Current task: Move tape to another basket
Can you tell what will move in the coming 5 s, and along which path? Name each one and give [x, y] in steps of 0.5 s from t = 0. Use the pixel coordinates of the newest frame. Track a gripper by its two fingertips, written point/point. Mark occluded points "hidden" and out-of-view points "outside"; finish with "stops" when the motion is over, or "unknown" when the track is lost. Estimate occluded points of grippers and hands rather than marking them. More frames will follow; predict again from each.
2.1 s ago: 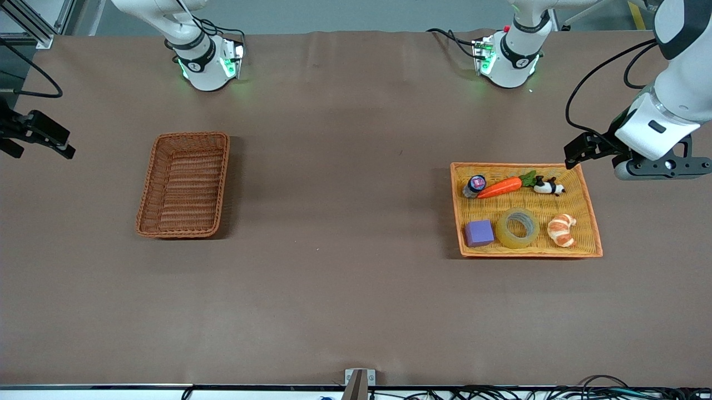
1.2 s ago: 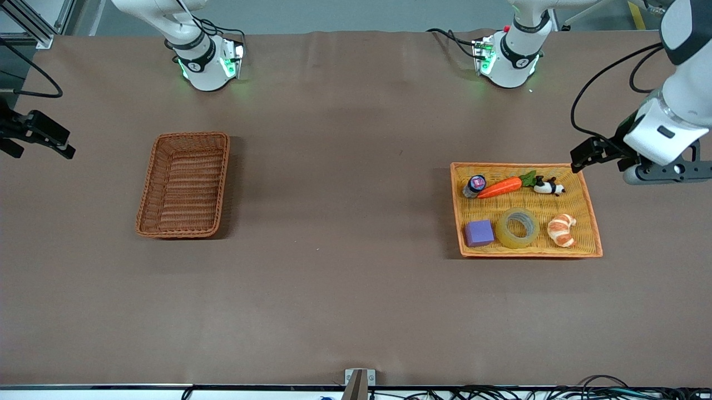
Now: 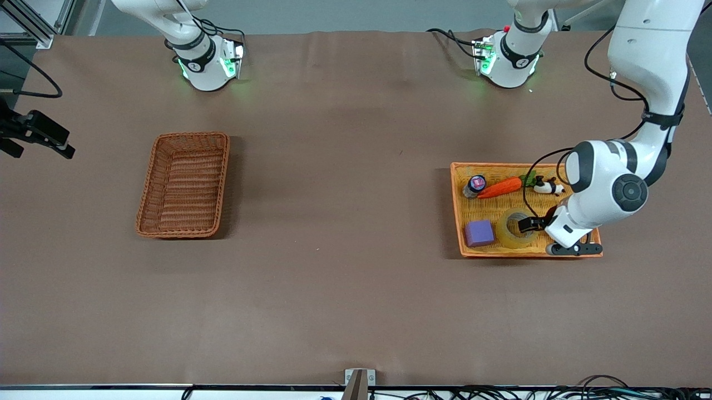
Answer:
yellow tape roll: [517, 228] [516, 231] [503, 221] [476, 210] [372, 217] [327, 208] [319, 204] stops
robot's left gripper: [523, 230]/[552, 229] [523, 235]/[535, 235] [530, 229]/[537, 229] [486, 213]/[494, 213] [387, 219]/[394, 219] [336, 209]/[343, 210] [320, 205]/[342, 206] [381, 225]/[414, 221] [447, 213]/[484, 210] [489, 205]/[527, 201] [548, 199]/[589, 194]
robot's right gripper: [23, 153]/[70, 154] [23, 153]/[70, 154] [22, 153]/[69, 154] [20, 153]/[67, 155] [16, 153]/[63, 155] [37, 157]/[83, 157] [67, 180]/[111, 178] [176, 204]/[214, 201] [259, 207]/[291, 204] [291, 205]/[320, 202] [289, 210]/[317, 206]

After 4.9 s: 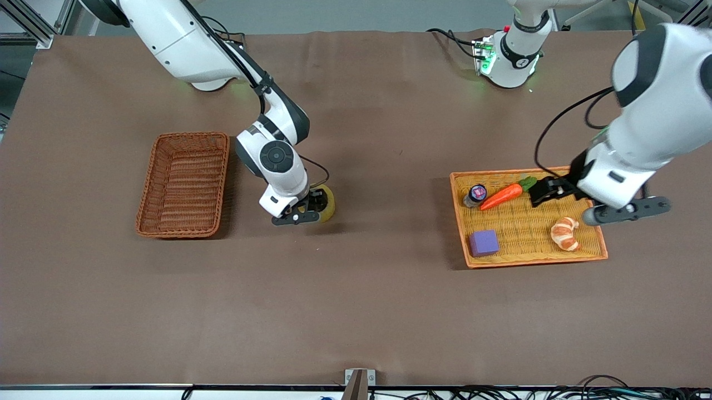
yellow tape roll: [316, 202] [316, 202] [303, 215] [233, 202] [184, 184] [193, 180] [188, 186] stops
robot's left gripper: [534, 203]/[574, 197] [586, 183]/[630, 179] [584, 175]/[629, 173] [611, 173]/[656, 170] [611, 162]/[656, 160] [608, 162]/[655, 160] [601, 169]/[646, 167] [601, 170]/[645, 168] [604, 170]/[648, 168] [600, 169]/[645, 167] [605, 169]/[650, 167]
robot's right gripper: [289, 209]/[317, 206] [296, 210]/[310, 209] [286, 217]/[293, 217] [203, 205]/[212, 205] [161, 184]/[169, 184] [173, 183]/[180, 182] [164, 192]/[174, 190] [116, 213]/[151, 209] [73, 203]/[114, 201] [22, 171]/[69, 171] [21, 153]/[68, 156]

